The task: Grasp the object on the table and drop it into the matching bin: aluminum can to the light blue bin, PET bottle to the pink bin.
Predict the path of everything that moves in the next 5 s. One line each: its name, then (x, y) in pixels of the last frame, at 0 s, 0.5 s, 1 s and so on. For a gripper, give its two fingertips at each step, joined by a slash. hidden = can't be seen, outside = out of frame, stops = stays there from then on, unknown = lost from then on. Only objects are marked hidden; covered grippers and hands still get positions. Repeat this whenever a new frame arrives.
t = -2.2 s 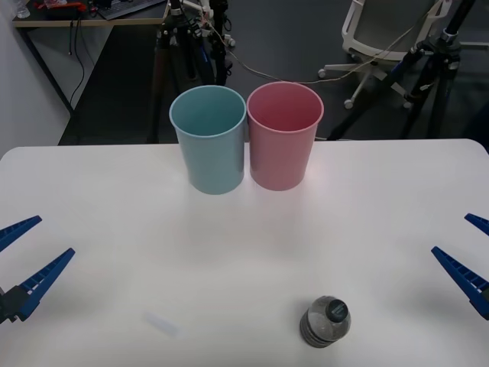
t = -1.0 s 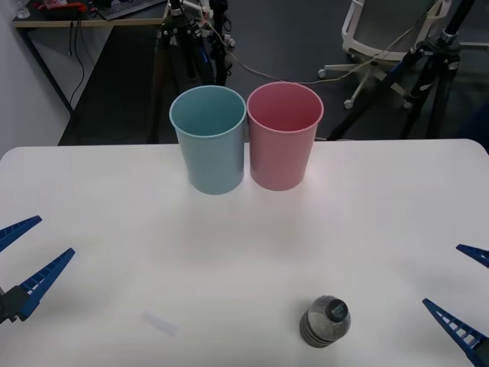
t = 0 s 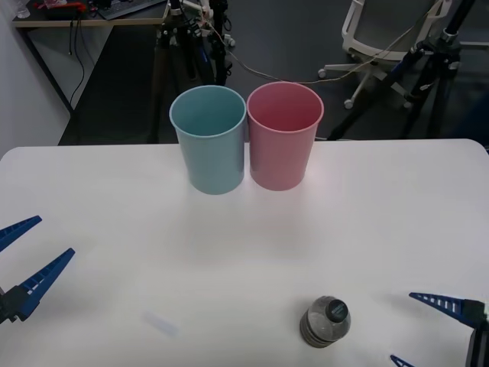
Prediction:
plastic bottle with black cap: (325, 322) (325, 322) (325, 322) (325, 322) (325, 322) (327, 320) (335, 317) (366, 307) (400, 265) (426, 201) (424, 124)
robot's right gripper: (397, 356)/(415, 298) (370, 362)/(386, 305) (342, 357)/(360, 301) (317, 347)/(336, 293) (302, 339)/(321, 286) (303, 327)/(315, 294) (313, 317)/(319, 303) (345, 310)/(351, 297) (381, 264)/(390, 252) (402, 201)/(411, 190) (398, 127)/(407, 118)

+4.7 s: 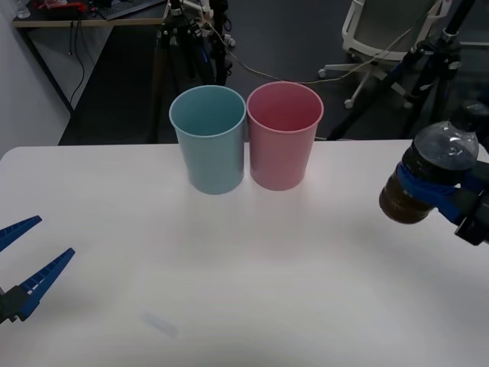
plastic bottle with black cap: (431, 166) (419, 88) (366, 36) (327, 23) (300, 26) (287, 36) (280, 41) (274, 97) (281, 137) (284, 145) (283, 140)
robot's right gripper: (403, 168)/(412, 158) (390, 93)/(400, 85) (342, 43)/(353, 37) (307, 26)/(318, 22) (283, 26)/(294, 23) (271, 37)/(281, 33) (264, 43)/(274, 38) (249, 48)/(283, 32) (248, 49)/(287, 31) (254, 48)/(292, 28) (279, 56)/(317, 32)

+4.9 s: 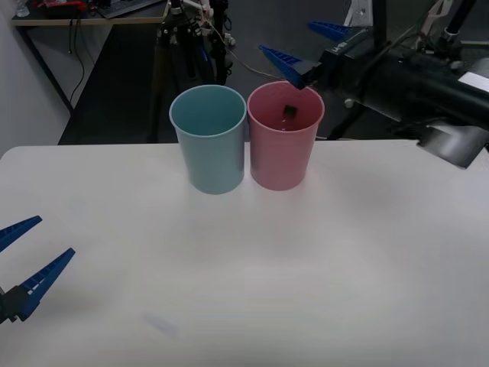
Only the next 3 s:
robot's right gripper: (270, 52)/(308, 30) (314, 64)/(353, 41) (353, 87)/(391, 70) (364, 111)/(392, 97) (375, 167)/(399, 146) (396, 216)/(423, 190) (407, 243)/(435, 217)

